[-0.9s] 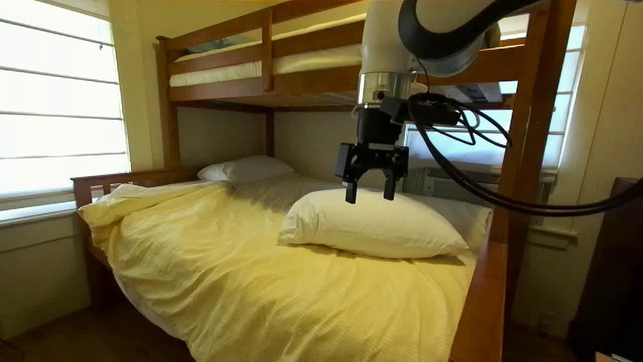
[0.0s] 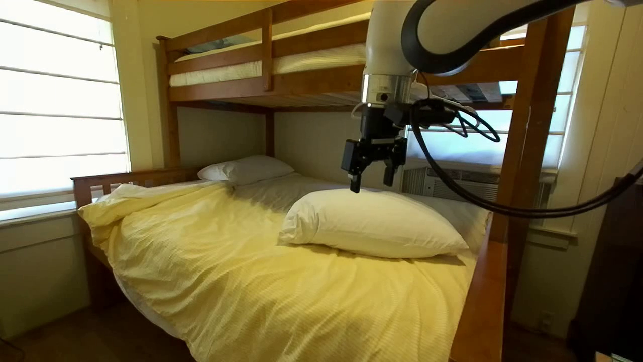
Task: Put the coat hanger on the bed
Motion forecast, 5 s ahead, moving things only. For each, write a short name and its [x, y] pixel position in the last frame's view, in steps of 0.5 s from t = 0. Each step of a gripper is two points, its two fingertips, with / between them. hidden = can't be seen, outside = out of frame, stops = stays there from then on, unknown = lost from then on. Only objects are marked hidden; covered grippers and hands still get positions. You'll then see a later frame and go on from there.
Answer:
gripper: [386, 184]/[356, 190] [386, 139]/[362, 150] [411, 114]/[385, 125] [412, 113]/[386, 124] [437, 86]/[412, 101] [449, 84]/[425, 100] [451, 88]/[429, 103] [449, 95]/[432, 106] [448, 94]/[433, 104] [449, 95]/[436, 106] [443, 99]/[440, 101]

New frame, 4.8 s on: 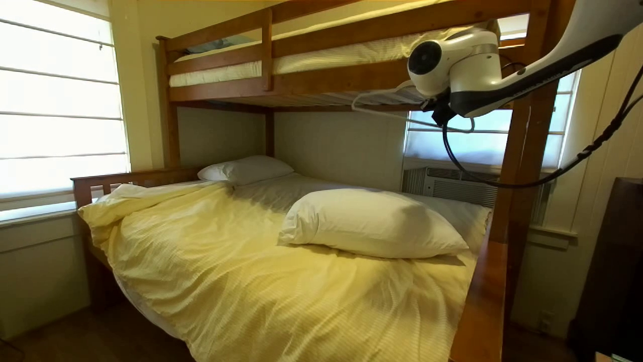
grey coat hanger: [414, 102] [406, 96] [396, 92] [381, 104] [372, 145] [365, 186] [363, 213] [356, 232] [359, 243] stops
gripper: [445, 99]/[439, 104] [444, 95]/[440, 98] [426, 97]/[423, 100] [413, 105]/[410, 107] [398, 148]/[396, 151] [396, 195]/[394, 197] [397, 207]/[395, 210] [389, 233]/[387, 235] [390, 243]/[388, 246] [389, 248]/[387, 251] [387, 241]/[382, 250]

